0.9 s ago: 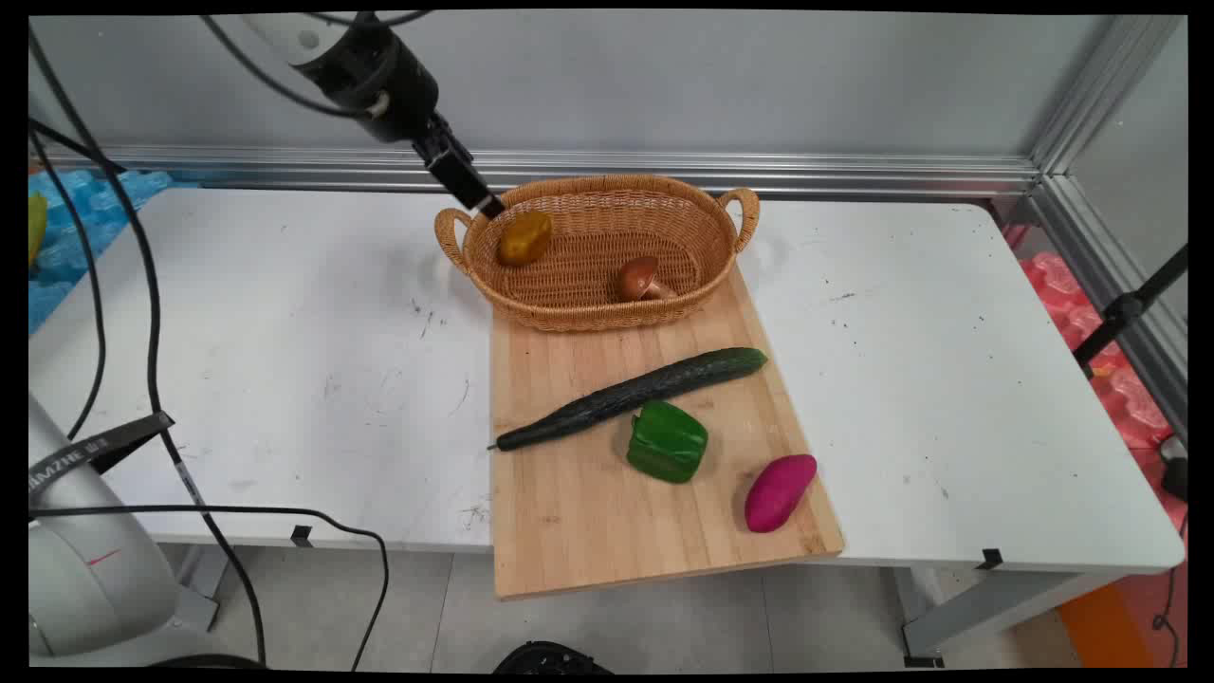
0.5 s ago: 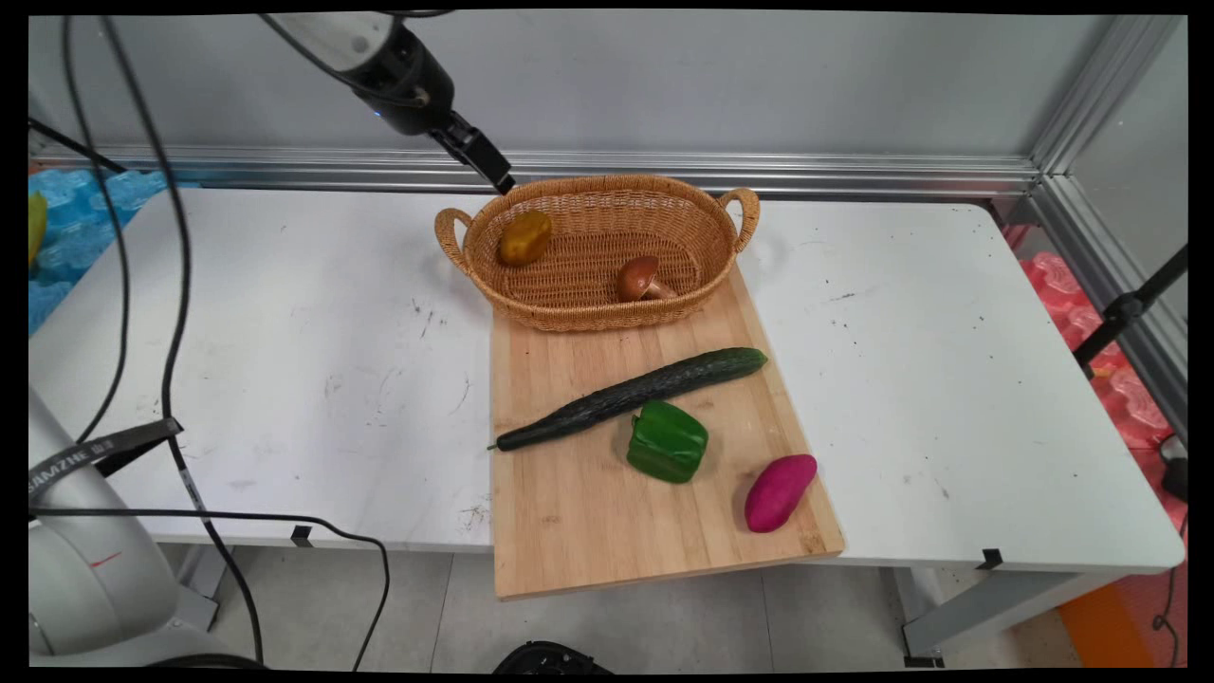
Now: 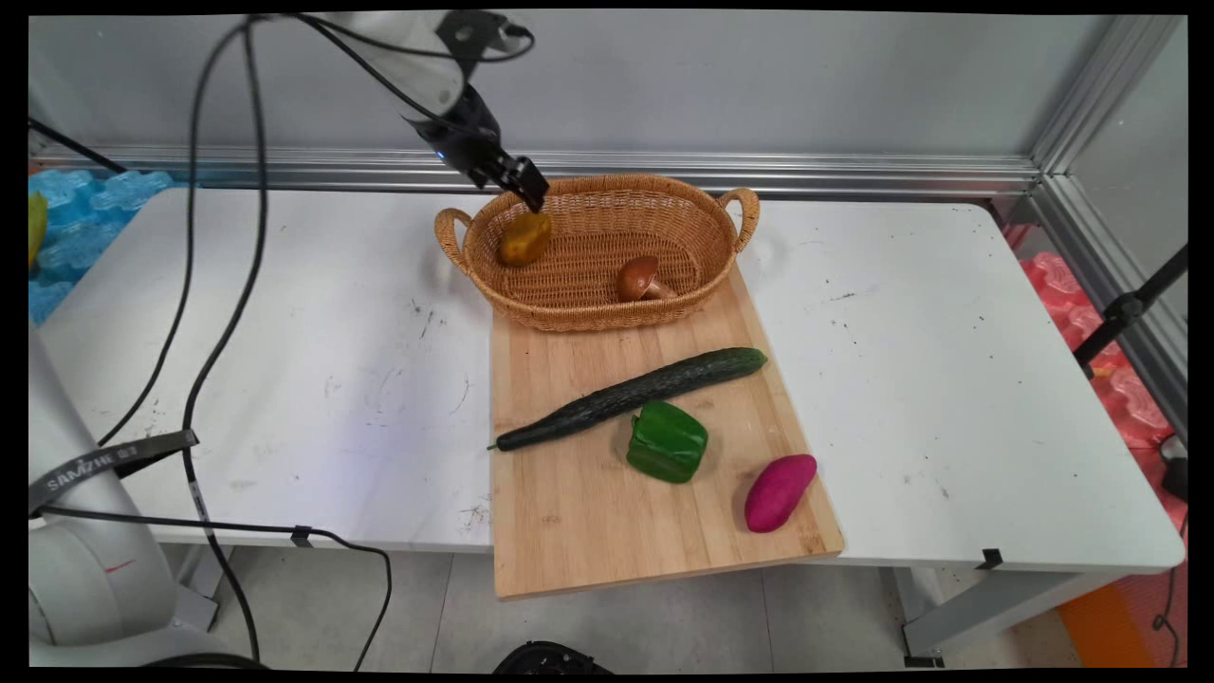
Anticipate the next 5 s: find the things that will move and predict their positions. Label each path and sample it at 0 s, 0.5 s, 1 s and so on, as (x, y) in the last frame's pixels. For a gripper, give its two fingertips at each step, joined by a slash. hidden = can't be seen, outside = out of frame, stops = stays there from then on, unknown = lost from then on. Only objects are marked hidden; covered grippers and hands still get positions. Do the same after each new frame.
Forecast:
yellow-brown potato: (525, 237) (525, 237) (525, 241) (536, 230) (544, 205) (549, 204) (553, 237) (555, 284) (553, 358) (560, 421) (567, 463)
black two-finger gripper: (535, 211)/(518, 192) (552, 235)/(511, 216) (550, 249)/(506, 230) (560, 237)/(521, 219) (565, 213)/(535, 195) (565, 219)/(545, 193) (562, 259)/(554, 220) (557, 311)/(563, 262) (547, 387)/(570, 338) (552, 451)/(583, 402) (556, 494)/(592, 452)

